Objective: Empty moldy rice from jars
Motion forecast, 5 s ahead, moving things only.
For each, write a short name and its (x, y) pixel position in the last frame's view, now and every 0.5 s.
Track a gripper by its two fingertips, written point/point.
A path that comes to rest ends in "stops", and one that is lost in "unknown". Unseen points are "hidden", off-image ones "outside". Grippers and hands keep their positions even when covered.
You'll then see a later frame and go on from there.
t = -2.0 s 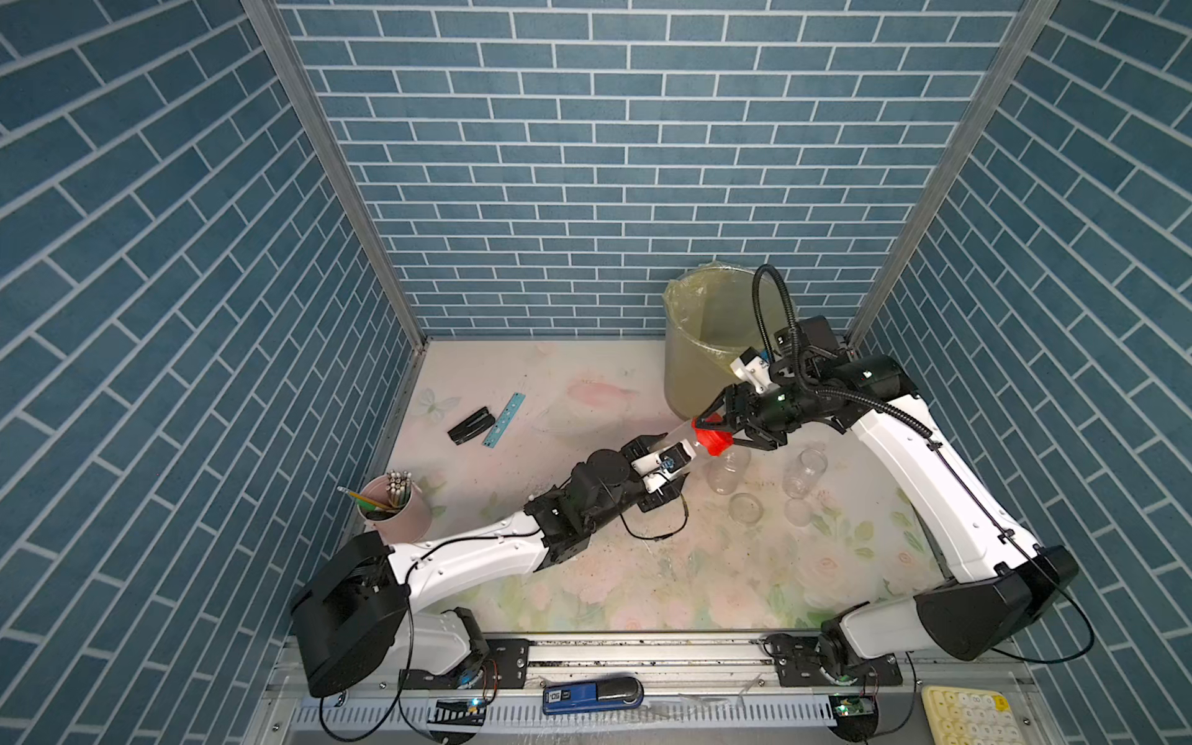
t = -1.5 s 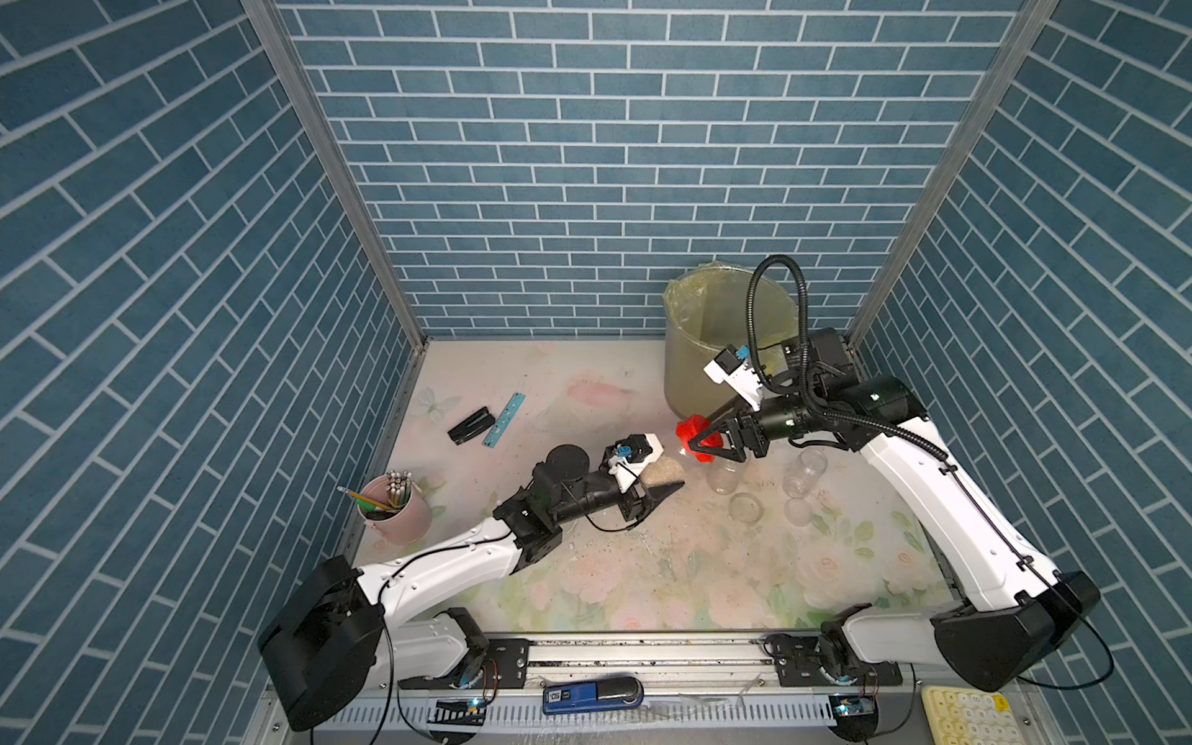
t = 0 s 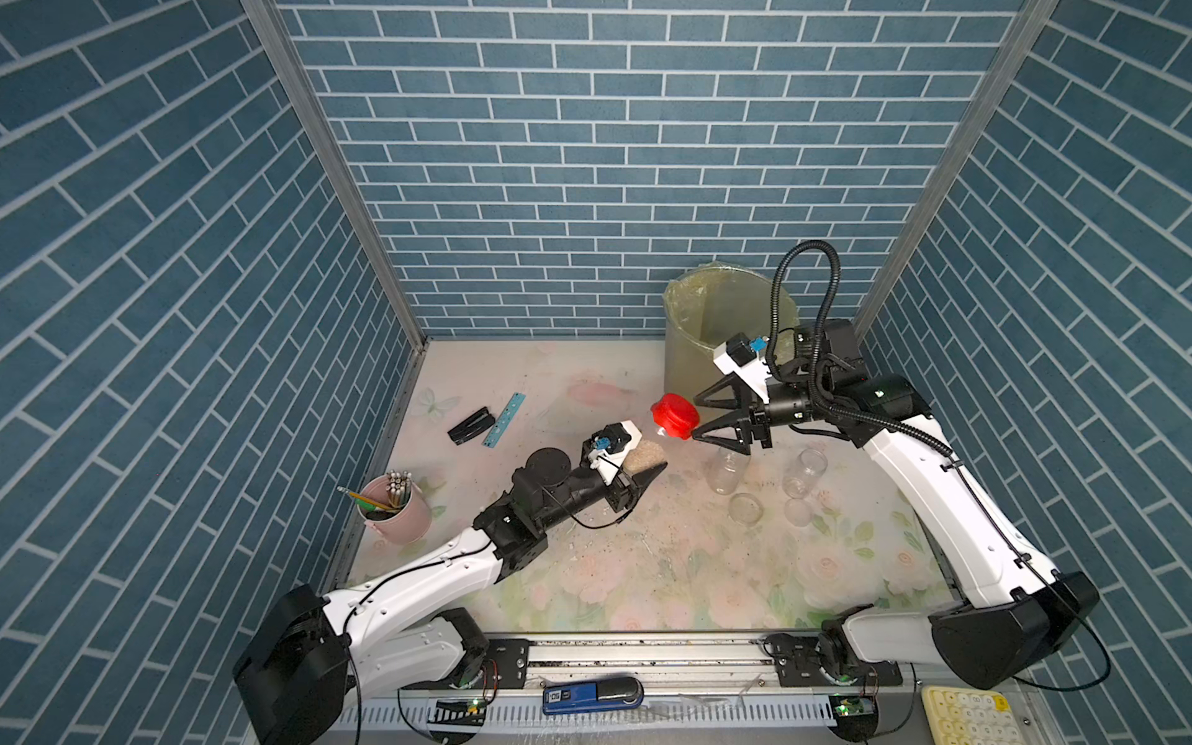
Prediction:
clear plastic jar: (650, 447) (643, 440) (658, 455) (667, 464) (667, 464) (665, 464) (661, 476) (662, 474) (626, 468) (588, 466) (604, 478)
red jar lid: (674, 415) (665, 406) (687, 429) (700, 441) (700, 441) (697, 441) (693, 453) (698, 449) (695, 468) (687, 495) (674, 500)
robot's left gripper: (642, 434)/(666, 464) (633, 427)/(660, 455) (644, 440)/(668, 472) (652, 444)/(674, 477) (651, 443)/(673, 476) (650, 445)/(673, 477) (652, 461)/(674, 495) (641, 464)/(663, 497) (608, 465)/(635, 493) (560, 468)/(593, 488) (576, 478)/(605, 504)
robot's right gripper: (692, 434)/(694, 403) (709, 403)/(730, 381) (712, 396)/(736, 415) (692, 415)/(720, 435) (686, 427)/(713, 443) (683, 435)/(705, 444) (689, 465)/(697, 441) (698, 465)/(699, 433) (700, 481)/(705, 453) (674, 501)/(696, 484) (653, 502)/(680, 491)

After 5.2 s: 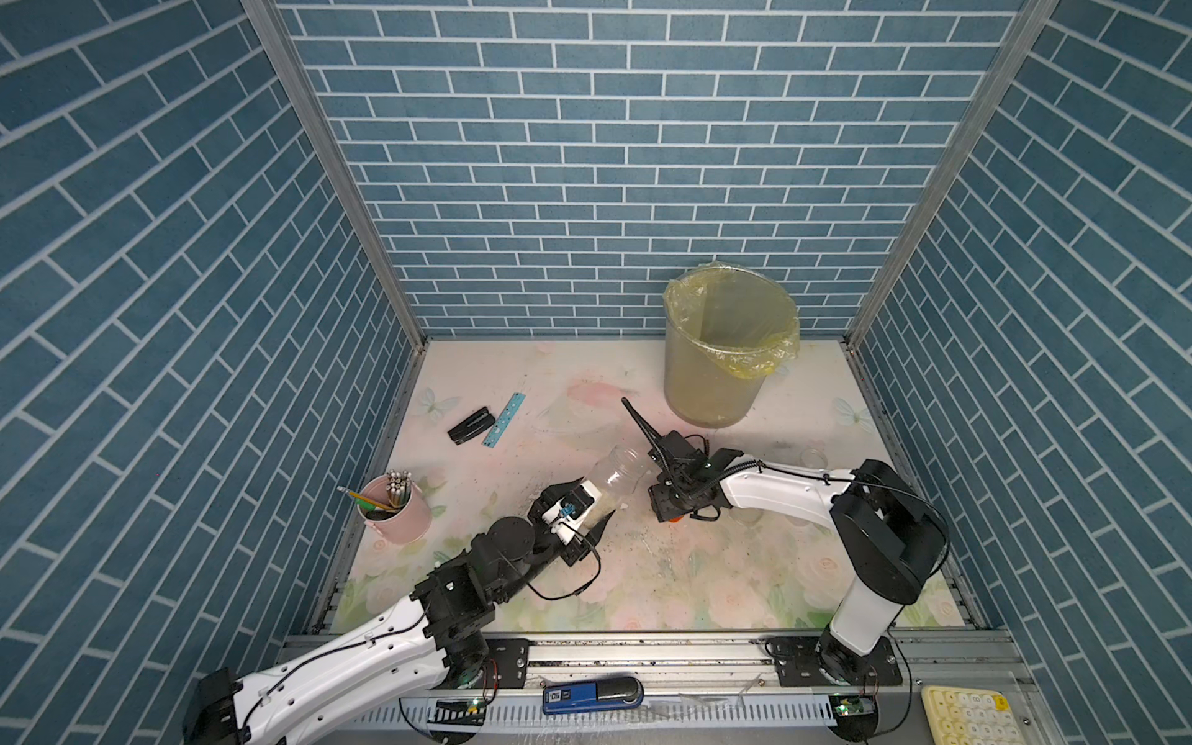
clear plastic jar: (611, 484) (611, 482) (609, 482) (605, 477) (627, 459) (649, 442) (669, 423) (685, 402) (699, 384) (708, 373) (717, 359)
robot's left gripper: (587, 481)/(613, 510) (587, 479)/(614, 509) (586, 478)/(613, 508) (580, 476)/(608, 505) (567, 474)/(597, 500) (604, 447)/(634, 474) (650, 423)/(679, 452) (673, 399)/(701, 429) (681, 383)/(708, 412) (687, 370)/(714, 398) (680, 350)/(723, 389)
robot's right gripper: (654, 507)/(681, 498) (651, 504)/(679, 496) (650, 505)/(679, 497) (644, 505)/(686, 495) (645, 472)/(687, 463) (672, 470)/(706, 451) (668, 457)/(699, 441) (684, 406)/(716, 399) (689, 373)/(716, 373) (687, 355)/(708, 357) (706, 342)/(725, 350)

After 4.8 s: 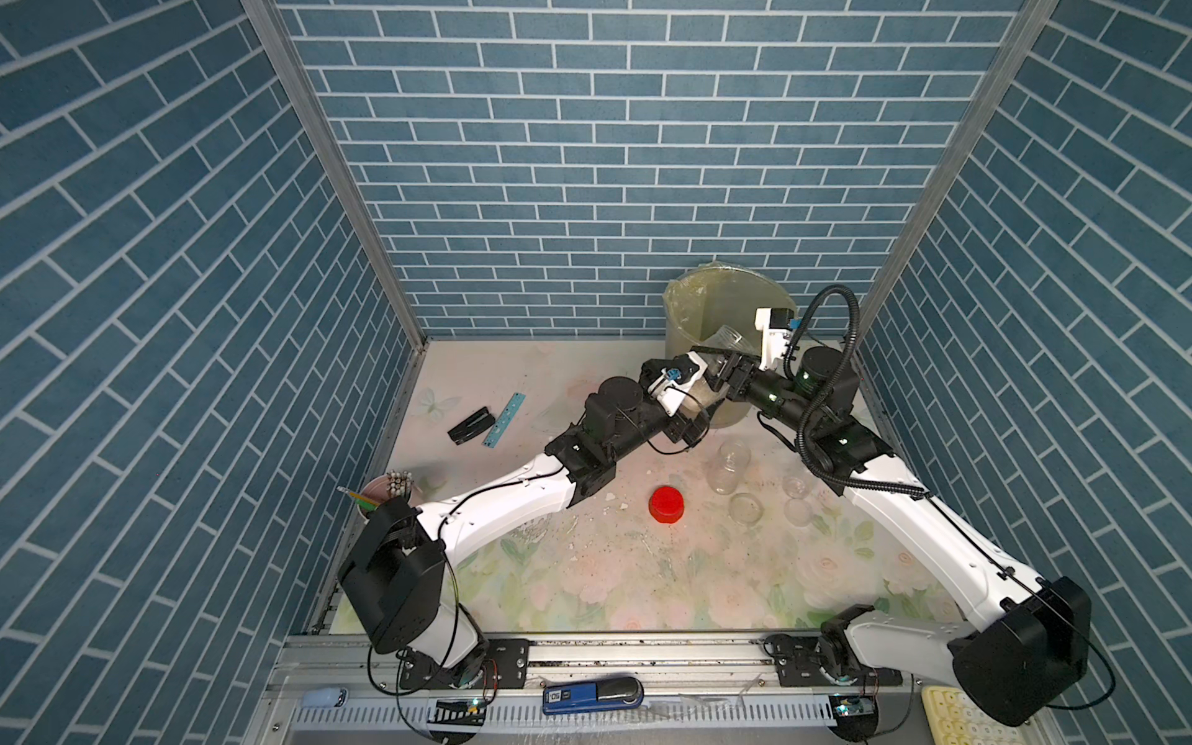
clear plastic jar: (713, 365) (721, 346) (720, 324) (717, 305) (711, 296) (707, 292) stops
robot's left gripper: (685, 361)/(721, 398) (662, 353)/(708, 389) (616, 374)/(662, 383) (631, 357)/(668, 348) (665, 332)/(694, 321) (687, 302)/(712, 293) (683, 311)/(706, 301) (685, 299)/(706, 290) (690, 301)/(712, 292) stops
robot's right gripper: (694, 349)/(713, 353) (709, 320)/(727, 330) (713, 296)/(729, 310) (714, 273)/(724, 295) (711, 264)/(715, 288) (714, 263)/(716, 288) (713, 264)/(713, 290) stops

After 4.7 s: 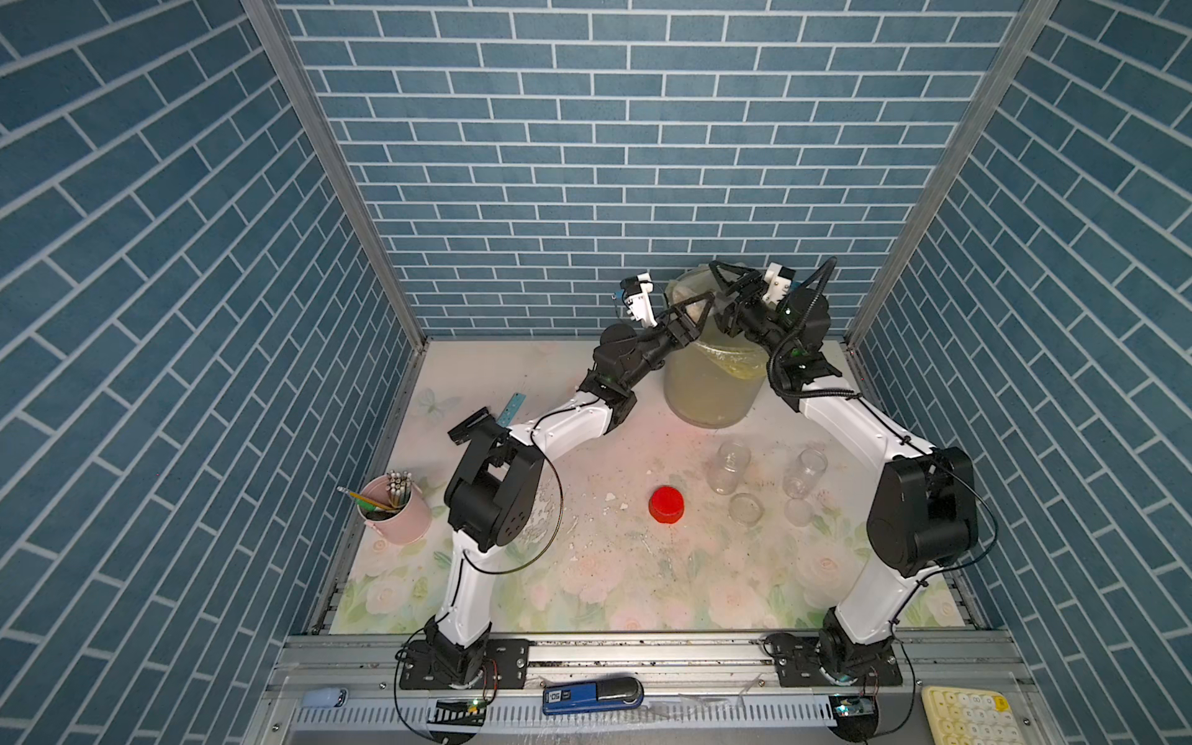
clear plastic jar: (698, 294) (700, 296) (703, 304) (706, 311) (709, 308) (711, 306) (714, 303) (718, 299) (713, 313) (704, 322) (700, 324)
robot's left gripper: (695, 303)/(712, 295) (695, 303)/(712, 295) (697, 305)/(710, 298) (691, 313)/(706, 305) (687, 312)/(702, 304) (685, 315)/(701, 307) (687, 304)/(708, 297) (696, 281)/(723, 277) (694, 309)/(722, 310) (686, 313)/(715, 318) (682, 313)/(712, 320)
robot's right gripper: (709, 264)/(705, 290) (707, 267)/(704, 292) (709, 270)/(704, 296) (705, 277)/(702, 307) (713, 281)/(719, 316) (728, 281)/(745, 317) (767, 285)/(797, 314) (788, 344)/(832, 362) (819, 345)/(861, 372) (823, 334)/(847, 367) (798, 322)/(820, 352)

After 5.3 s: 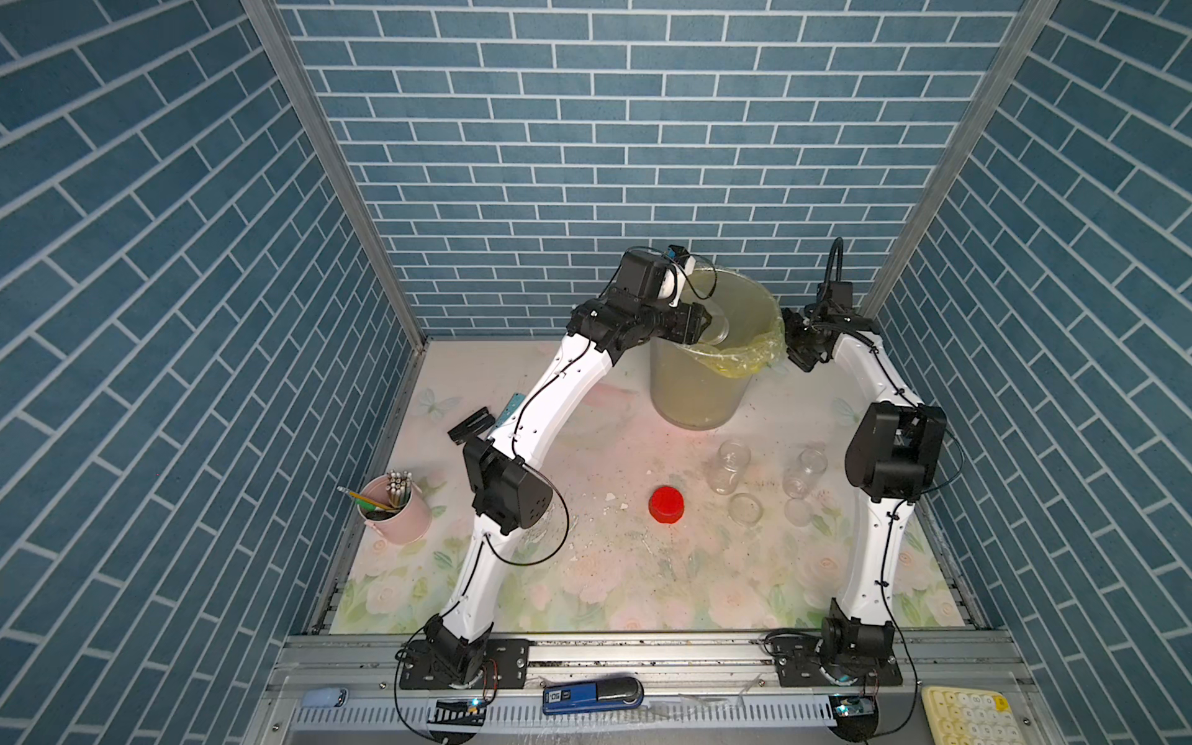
clear plastic jar: (697, 322) (678, 319) (679, 320) (681, 314) (680, 308) (675, 303) (679, 303) (685, 310) (681, 318) (676, 330) (672, 348)
robot's left gripper: (680, 311)/(710, 319) (657, 304)/(689, 314) (660, 306)/(692, 318) (659, 302)/(692, 312) (657, 306)/(688, 309) (649, 284)/(680, 283) (657, 309)/(684, 307) (655, 305)/(682, 305) (664, 316)/(690, 318) (666, 324)/(691, 326) (632, 352)/(671, 357)
robot's right gripper: (759, 329)/(785, 354) (743, 350)/(774, 372) (760, 337)/(794, 359) (760, 340)/(793, 362) (788, 335)/(821, 359) (804, 319)/(825, 346) (728, 325)/(729, 356) (698, 308)/(695, 342) (689, 287)/(679, 320) (684, 290)/(675, 318) (669, 318)/(680, 336)

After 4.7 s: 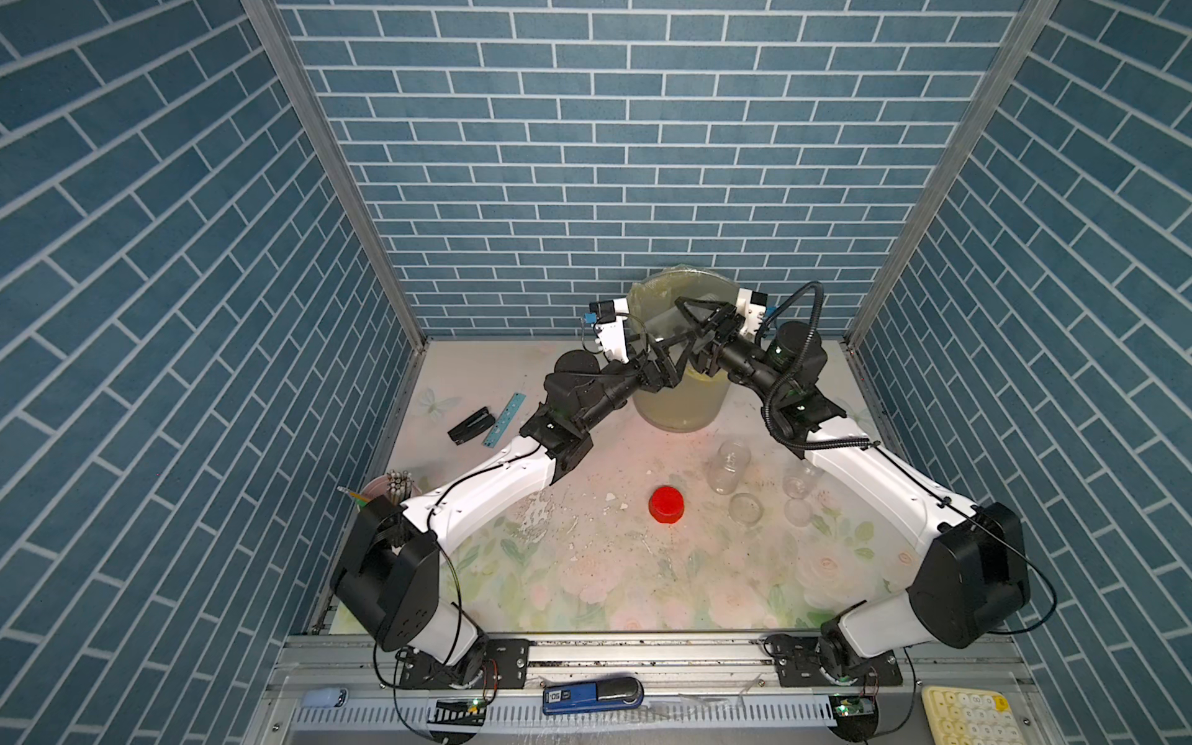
clear plastic jar: (674, 333) (670, 356) (637, 444) (626, 470) stops
robot's left gripper: (657, 332)/(692, 335) (589, 383)/(632, 386) (492, 462)/(543, 451) (483, 476)/(535, 462) (470, 475)/(523, 461) (467, 469)/(521, 455) (454, 456)/(511, 443) (433, 454)/(487, 439) (435, 453)/(488, 440) (443, 456)/(495, 445) (452, 453)/(501, 446)
robot's right gripper: (678, 300)/(675, 326) (651, 335)/(670, 344) (601, 455)/(628, 436) (594, 465)/(621, 445) (599, 468)/(627, 448) (600, 481)/(637, 456) (612, 452)/(654, 429) (723, 403)/(779, 398) (862, 413)/(918, 438) (869, 433)/(917, 460) (851, 436)/(897, 461)

